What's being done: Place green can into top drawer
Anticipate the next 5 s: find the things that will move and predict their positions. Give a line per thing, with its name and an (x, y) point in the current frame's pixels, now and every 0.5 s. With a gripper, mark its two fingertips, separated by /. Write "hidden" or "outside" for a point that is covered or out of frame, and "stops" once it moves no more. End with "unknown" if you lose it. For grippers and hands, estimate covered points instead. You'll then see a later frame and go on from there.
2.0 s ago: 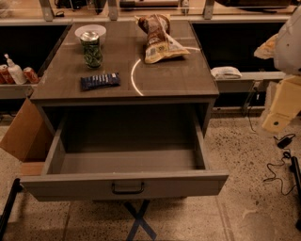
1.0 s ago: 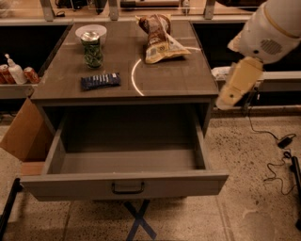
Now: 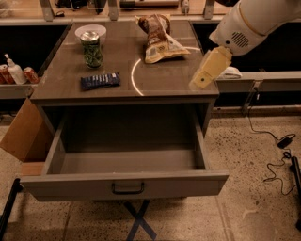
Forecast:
robot gripper: (193, 88)/(210, 38) (167, 68)/(185, 23) (149, 61)/(167, 19) (135, 60)/(153, 19) (119, 59)/(135, 23) (107, 60)/(120, 26) (95, 61)/(105, 30) (88, 59)/(97, 30) (82, 56)/(91, 29) (81, 52)/(89, 31) (80, 48)/(87, 32)

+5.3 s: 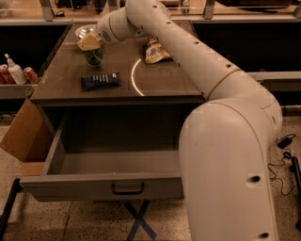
green can: (91, 47) (90, 48) (88, 48) (88, 53) (84, 61) (79, 68) (81, 82) (85, 94) (95, 104) (111, 116) (124, 126)
robot gripper: (79, 45)/(86, 33) (79, 47)/(85, 33) (78, 48)/(84, 32) (78, 53)/(83, 37) (74, 61)/(80, 44) (68, 70)/(74, 51) (70, 85)/(75, 65) (73, 97)/(79, 76) (83, 108)/(88, 88) (98, 120)/(103, 101) (111, 131)/(115, 112)

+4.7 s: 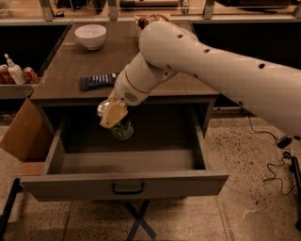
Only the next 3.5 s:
green can: (116, 120) (128, 129) (140, 138) (145, 141) (148, 144) (149, 146) (150, 146) (152, 145)
robot gripper: (103, 125)/(108, 105) (115, 134)/(119, 116) (127, 143)/(131, 126) (132, 144)/(136, 128) (135, 146)/(139, 131) (136, 147)/(140, 132) (137, 146)/(142, 133) (139, 145)/(144, 133)

